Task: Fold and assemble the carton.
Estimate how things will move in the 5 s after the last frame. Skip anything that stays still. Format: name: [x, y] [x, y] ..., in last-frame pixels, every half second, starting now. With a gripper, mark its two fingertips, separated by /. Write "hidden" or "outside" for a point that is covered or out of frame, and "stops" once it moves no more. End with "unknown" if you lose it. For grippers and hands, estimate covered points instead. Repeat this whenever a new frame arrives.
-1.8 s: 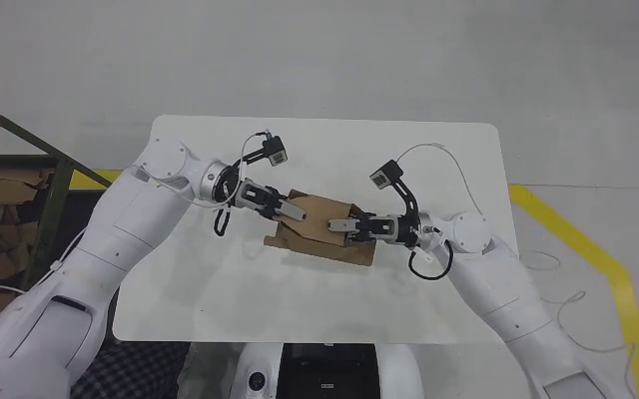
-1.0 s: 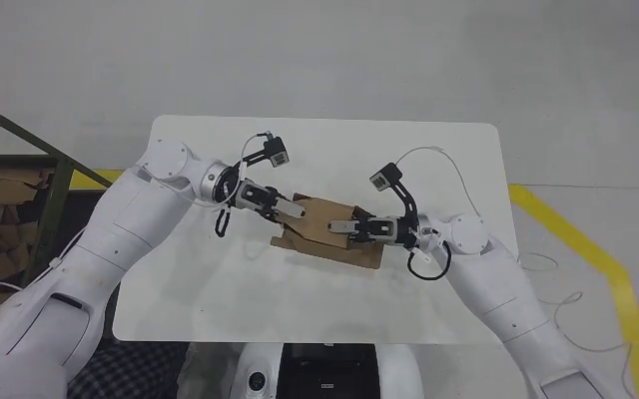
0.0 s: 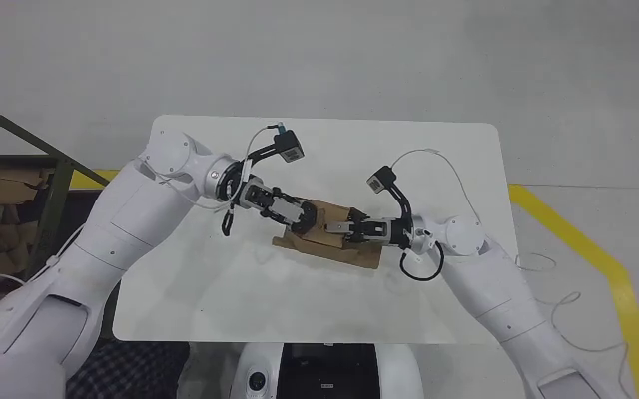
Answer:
brown cardboard carton: [327, 232] [328, 233] [328, 234] [322, 237] [318, 243] [323, 236] [332, 223] [335, 215] [333, 223] [331, 228] [330, 228]
robot's left gripper: [314, 224]/[300, 217] [319, 224]/[314, 222] [307, 214]/[296, 205] [296, 210]/[289, 199] [302, 210]/[296, 200] [296, 211]/[289, 198] [296, 226]/[285, 211] [303, 234]/[295, 220] [280, 212]/[272, 194] [285, 220]/[283, 200] [277, 210]/[275, 190]
robot's right gripper: [325, 227]/[325, 227] [323, 229]/[323, 229] [327, 227]/[326, 227] [322, 234]/[322, 234] [313, 247]/[313, 247] [320, 234]/[319, 234] [332, 217]/[332, 217] [332, 215]/[332, 216] [331, 224]/[331, 224] stops

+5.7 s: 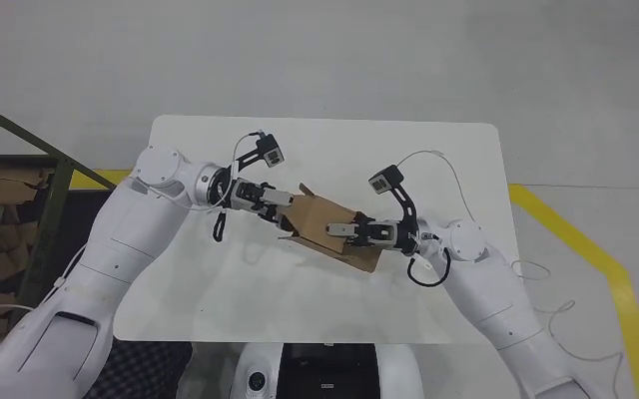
brown cardboard carton: [329, 229] [328, 229] [330, 225] [335, 220] [329, 226] [324, 230] [321, 235] [312, 246] [310, 248] [315, 241] [321, 236]
robot's left gripper: [301, 220]/[291, 200] [306, 223]/[296, 204] [292, 214]/[280, 193] [293, 220]/[279, 199] [296, 218]/[283, 198] [302, 221]/[290, 201] [287, 208]/[271, 186] [281, 199]/[264, 177] [290, 209]/[273, 189] [298, 220]/[284, 200] [280, 204]/[270, 187]
robot's right gripper: [326, 229]/[326, 229] [325, 229]/[324, 229] [332, 220]/[331, 220] [338, 211]/[338, 211] [322, 228]/[322, 228] [318, 230]/[318, 230] [319, 233]/[319, 233] [304, 253]/[304, 253] [307, 244]/[307, 244] [311, 239]/[311, 239] [316, 235]/[316, 235]

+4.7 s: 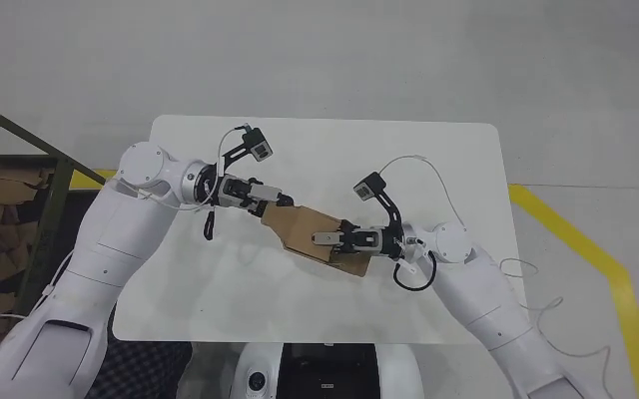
brown cardboard carton: [316, 238] [320, 237] [322, 236] [327, 232] [330, 232] stops
robot's left gripper: [294, 214]/[279, 195] [275, 207]/[273, 195] [277, 215]/[291, 212] [277, 223]/[294, 219] [281, 222]/[295, 215] [278, 218]/[290, 209] [284, 225]/[299, 217] [284, 228]/[302, 221] [288, 229]/[307, 223] [290, 226]/[307, 220] [277, 211]/[290, 202]
robot's right gripper: [312, 238]/[312, 238] [316, 237]/[316, 237] [317, 235]/[317, 235] [322, 230]/[321, 230] [323, 228]/[323, 229] [322, 229]/[322, 229] [323, 229]/[323, 230] [324, 230]/[324, 230] [324, 230]/[324, 230] [324, 230]/[324, 230] [324, 240]/[324, 241]

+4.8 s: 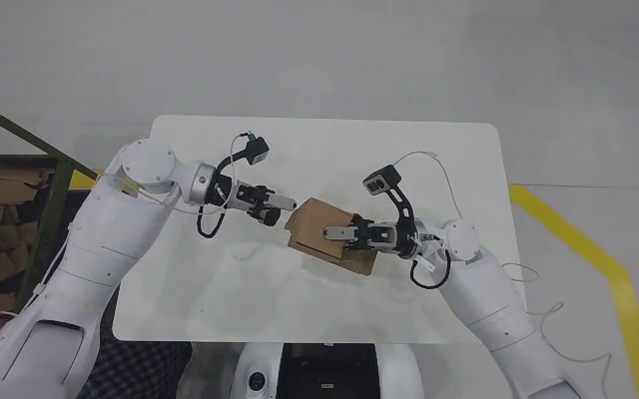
robot's left gripper: [280, 215]/[295, 205] [276, 214]/[291, 212] [280, 223]/[300, 225] [289, 224]/[310, 227] [294, 225]/[315, 229] [284, 215]/[304, 215] [280, 217]/[299, 219] [279, 224]/[295, 235] [286, 228]/[306, 240] [288, 225]/[308, 237] [277, 214]/[296, 222]
robot's right gripper: [324, 233]/[324, 233] [329, 237]/[329, 237] [334, 231]/[333, 231] [331, 235]/[330, 236] [330, 235]/[330, 235] [332, 235]/[331, 235] [331, 245]/[331, 245] [334, 244]/[333, 245] [330, 241]/[330, 242] [326, 243]/[326, 243] [331, 235]/[331, 235]

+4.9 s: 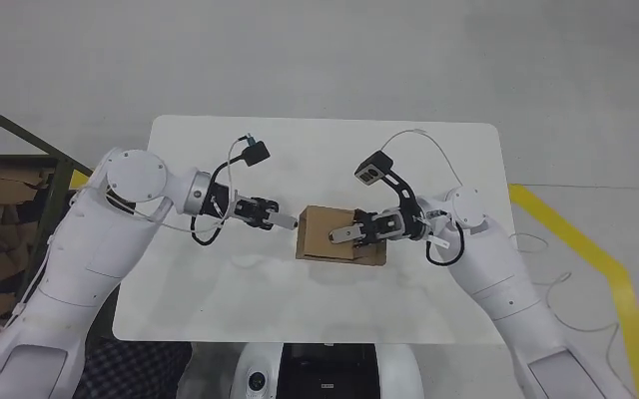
brown cardboard carton: [338, 235] [349, 222] [354, 216] [354, 216] [354, 216] [354, 216] [353, 216] [352, 219] [352, 223] [352, 227] [352, 228]
robot's left gripper: [277, 218]/[297, 225] [277, 184]/[290, 200] [284, 175]/[287, 206] [282, 161]/[288, 206] [304, 172]/[299, 237] [308, 162]/[312, 235] [308, 160]/[312, 233] [312, 179]/[313, 251] [323, 192]/[320, 262] [330, 200]/[326, 260] [332, 208]/[329, 252]
robot's right gripper: [330, 238]/[330, 238] [342, 222]/[342, 222] [349, 211]/[349, 211] [349, 211]/[349, 211] [349, 211]/[349, 211] [349, 211]/[349, 211] [349, 211]/[349, 211] [344, 213]/[344, 213] [338, 226]/[337, 227] stops

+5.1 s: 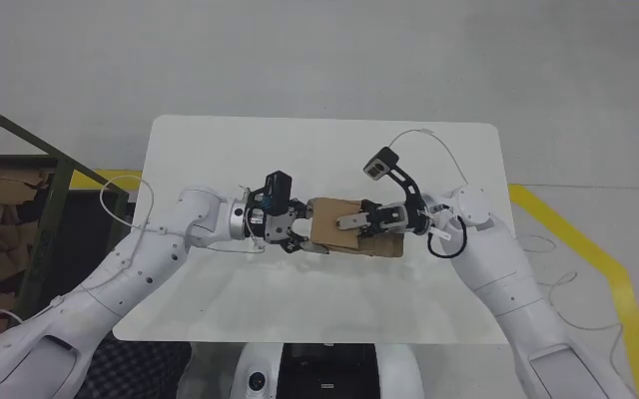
brown cardboard carton: [352, 228] [346, 220] [335, 206] [338, 204] [340, 209] [341, 210] [342, 210] [342, 211] [340, 207] stops
robot's left gripper: [331, 208]/[329, 252] [324, 203]/[323, 246] [314, 194]/[317, 233] [314, 191]/[318, 230] [318, 196]/[321, 236] [319, 197]/[321, 237] [319, 197]/[322, 238] [320, 198]/[321, 238] [318, 194]/[320, 235] [316, 190]/[318, 232] [322, 195]/[323, 236]
robot's right gripper: [338, 224]/[333, 227] [380, 204]/[348, 218] [391, 227]/[374, 227] [352, 244]/[352, 244] [347, 226]/[347, 226] [346, 219]/[346, 219] [374, 187]/[374, 187] [353, 199]/[353, 199] [387, 182]/[387, 182] [370, 210]/[370, 210] [361, 211]/[361, 211]

